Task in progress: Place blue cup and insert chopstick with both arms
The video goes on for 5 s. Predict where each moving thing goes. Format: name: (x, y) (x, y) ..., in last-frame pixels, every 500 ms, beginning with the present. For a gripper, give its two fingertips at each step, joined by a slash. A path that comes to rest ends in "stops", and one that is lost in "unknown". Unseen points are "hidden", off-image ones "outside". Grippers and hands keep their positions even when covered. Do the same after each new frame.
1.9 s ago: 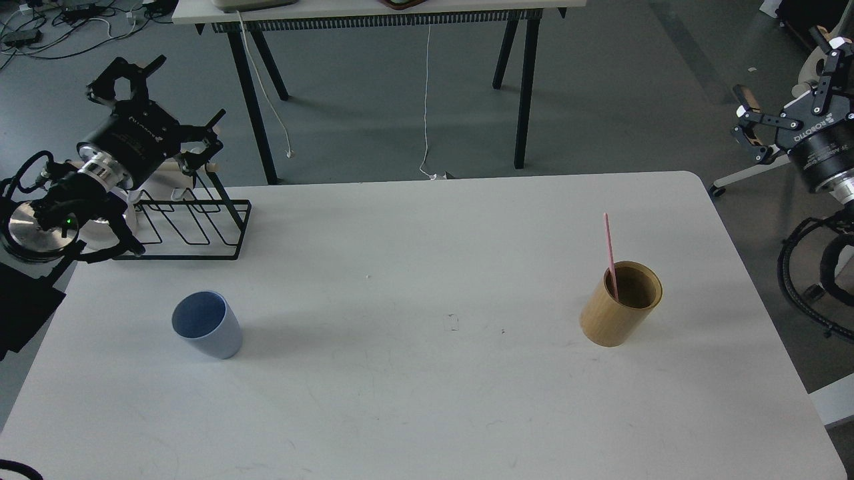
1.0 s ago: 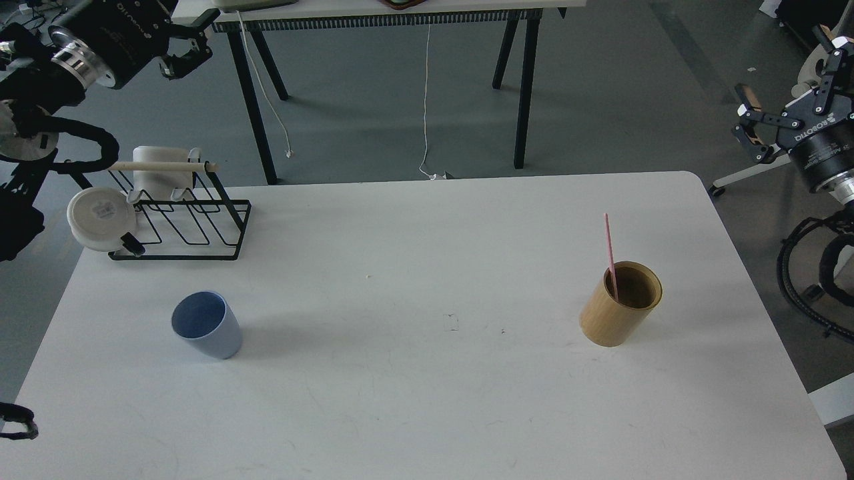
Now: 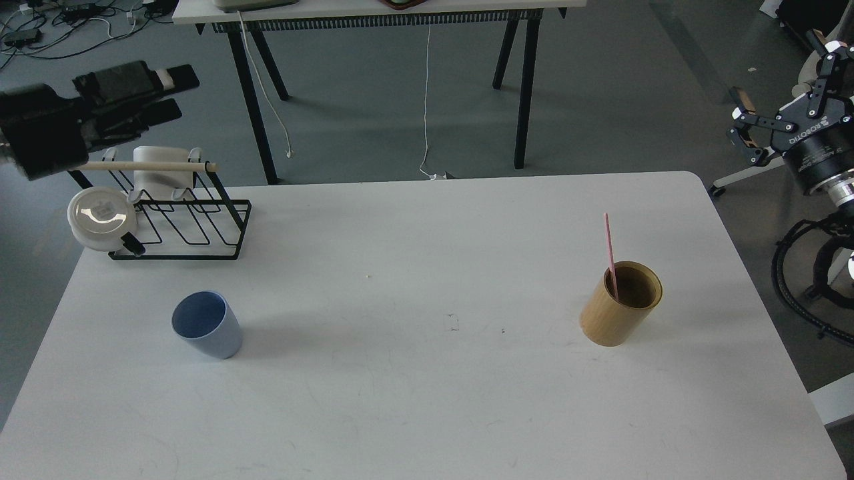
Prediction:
blue cup: (207, 324) (207, 324) (207, 324) (207, 324) (207, 324) (207, 324) (207, 324) (202, 327) (223, 312) (325, 284) (404, 290)
robot's left gripper: (198, 109)/(177, 134) (188, 255)/(148, 252) (191, 297)/(149, 288) (196, 304)/(154, 297) (197, 307)/(155, 301) (196, 309)/(161, 301) (195, 311)/(169, 304) (187, 309)/(179, 307) (188, 295)/(188, 295) (323, 244)/(322, 244) (407, 268)/(406, 267)
robot's right gripper: (807, 35)/(738, 88) (804, 45)/(736, 97) (804, 52)/(737, 103) (804, 54)/(737, 105) (804, 57)/(737, 108) (806, 61)/(739, 111) (806, 63)/(739, 113) (805, 69)/(738, 118) (813, 66)/(745, 115) outside/(842, 116) outside

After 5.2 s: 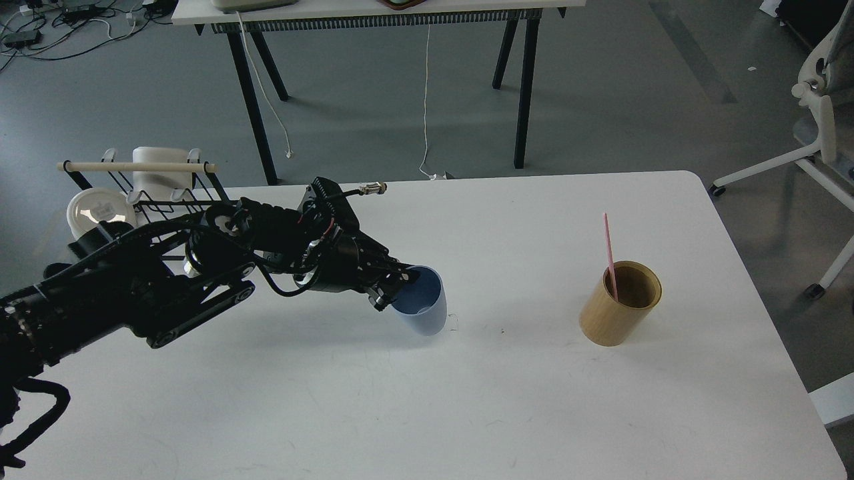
blue cup: (419, 300) (408, 316) stops
robot's left gripper: (414, 274)/(413, 272) (407, 294)/(401, 286) (406, 299)/(383, 269) (394, 216)/(363, 217) (354, 124)/(343, 159) (328, 93)/(317, 129) (319, 87)/(310, 124) (332, 72)/(314, 102) (344, 79)/(325, 111) (347, 88)/(329, 121) (330, 79)/(315, 116)
robot's right gripper: outside outside outside outside/(828, 75) outside/(836, 45) outside/(826, 59) (746, 52)/(751, 92) (631, 222)/(665, 223) (608, 246)/(641, 245) (597, 243)/(629, 242) (585, 235)/(616, 235)

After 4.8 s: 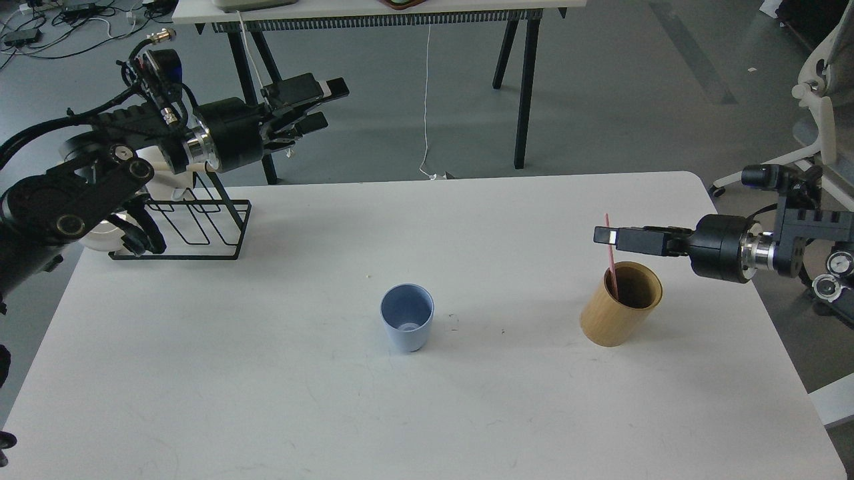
pink chopstick: (612, 272) (612, 272) (612, 272) (610, 271) (613, 257) (577, 230) (475, 215) (424, 226) (412, 263) (410, 278) (410, 280)
robot's left gripper: (339, 87)/(322, 121) (269, 24)/(275, 78) (228, 14)/(247, 73) (250, 21)/(254, 74) (271, 50)/(272, 100) (294, 62)/(295, 111) (286, 60)/(288, 110) (282, 77)/(285, 126) (283, 85)/(285, 133) (286, 86)/(288, 133) (275, 55)/(282, 106)
robot's right gripper: (594, 237)/(626, 237) (584, 233)/(609, 233) (587, 232)/(603, 232) (591, 233)/(596, 233) (593, 226)/(596, 226) (621, 153)/(624, 152) (486, 117)/(488, 116) (408, 175)/(410, 174) (399, 210)/(407, 204) (397, 217)/(431, 193) (491, 70)/(512, 91)

